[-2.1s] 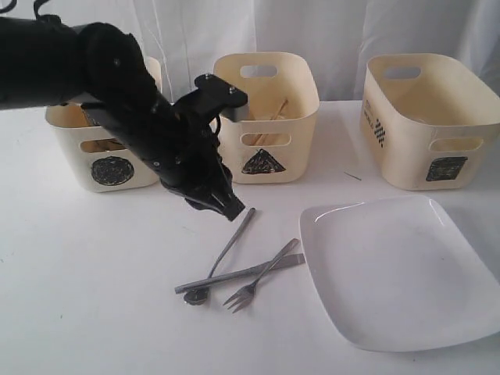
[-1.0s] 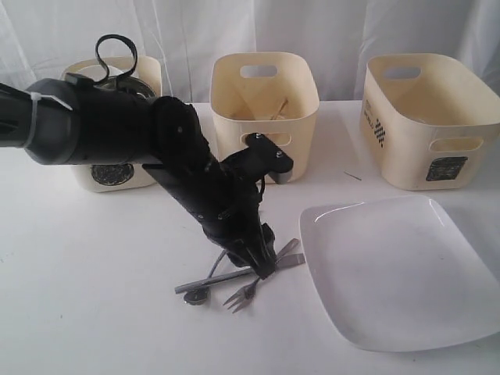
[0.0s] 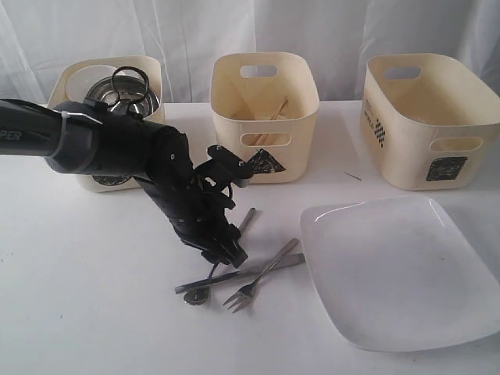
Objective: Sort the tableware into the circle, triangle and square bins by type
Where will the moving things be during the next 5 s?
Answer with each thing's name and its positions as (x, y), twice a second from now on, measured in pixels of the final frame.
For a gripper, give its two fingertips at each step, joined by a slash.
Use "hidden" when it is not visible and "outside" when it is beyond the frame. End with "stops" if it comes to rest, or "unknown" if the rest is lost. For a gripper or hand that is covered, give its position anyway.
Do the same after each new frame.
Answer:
long metal spoon: (220, 257) (215, 254) (195, 235) (216, 168) (274, 76) (285, 60) (283, 66) (275, 88) hidden hidden hidden
left gripper: (212, 249)/(230, 264) (216, 249)/(225, 258) (197, 230)/(202, 235) (216, 164)/(221, 170) (270, 76)/(276, 82) (281, 60)/(287, 66) (279, 65)/(285, 72) (268, 87)/(274, 94) (244, 111)/(260, 126) (227, 180)/(244, 199) (231, 222)/(245, 243)

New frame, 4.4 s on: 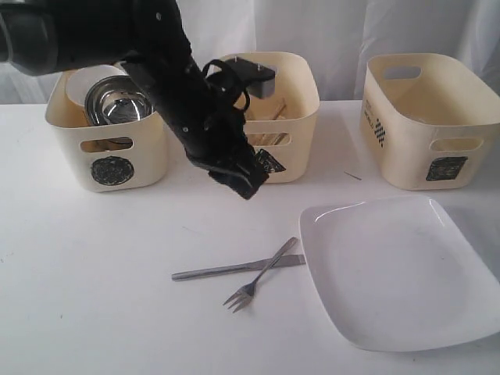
metal table knife: (238, 268) (238, 268) (238, 268) (238, 268) (238, 268) (238, 268) (238, 268) (239, 268) (238, 263) (222, 247) (205, 212)
metal fork: (260, 276) (260, 276) (260, 276) (260, 276) (260, 276) (260, 276) (260, 276) (260, 276) (260, 274) (254, 269) (247, 264)
left gripper: (227, 172)/(244, 190) (230, 214)/(244, 234) (234, 256)/(245, 278) (225, 256)/(231, 278) (216, 255)/(218, 277) (209, 261)/(210, 282) (205, 264)/(206, 284) (209, 266)/(210, 278) (211, 265)/(212, 272) (192, 250)/(194, 257) (175, 220)/(178, 227)

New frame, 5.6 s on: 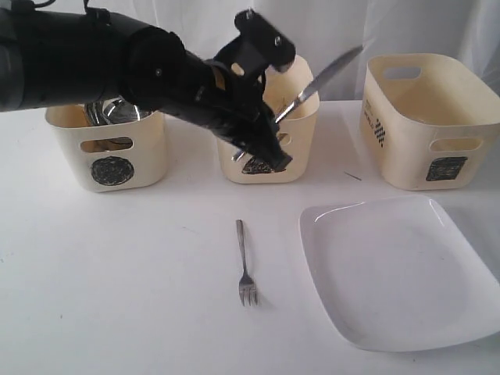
metal fork: (245, 263) (245, 263) (245, 263) (245, 263) (245, 263) (245, 263) (245, 263) (245, 263) (245, 263) (241, 265) (223, 267)
left gripper: (265, 126)/(270, 132) (256, 116)/(264, 126) (247, 106)/(258, 120) (238, 97)/(252, 114) (206, 160)/(228, 174) (230, 216)/(270, 226) (217, 235)/(258, 242) (216, 247)/(255, 254) (213, 257)/(250, 265) (218, 266)/(241, 270) (208, 255)/(228, 262)

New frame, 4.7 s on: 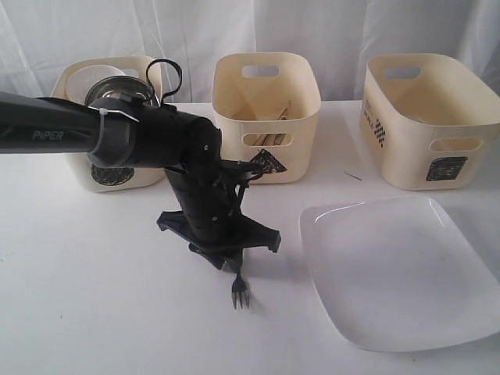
metal fork: (238, 266) (212, 267) (195, 268) (195, 268) (195, 268) (195, 266) (191, 255) (236, 160) (282, 82) (267, 62) (262, 70)
left gripper: (220, 269)/(237, 271) (200, 246)/(223, 256) (190, 234)/(217, 247) (188, 242)/(215, 254) (186, 250)/(213, 260) (186, 256)/(210, 263) (191, 248)/(200, 252) (233, 157)/(242, 160) (273, 84)/(282, 87) (259, 69)/(267, 72) (247, 71)/(258, 76)

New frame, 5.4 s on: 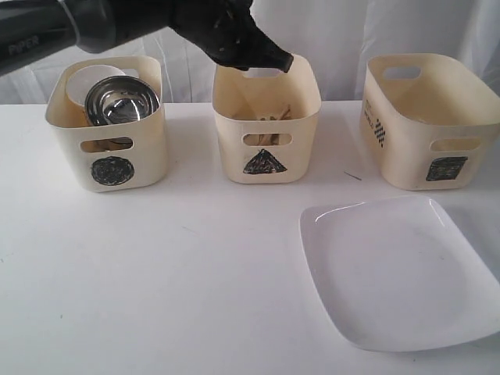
left gripper: (233, 63)/(250, 69) (187, 77)/(206, 83) (79, 178)/(94, 192) outside outside outside outside outside outside outside outside

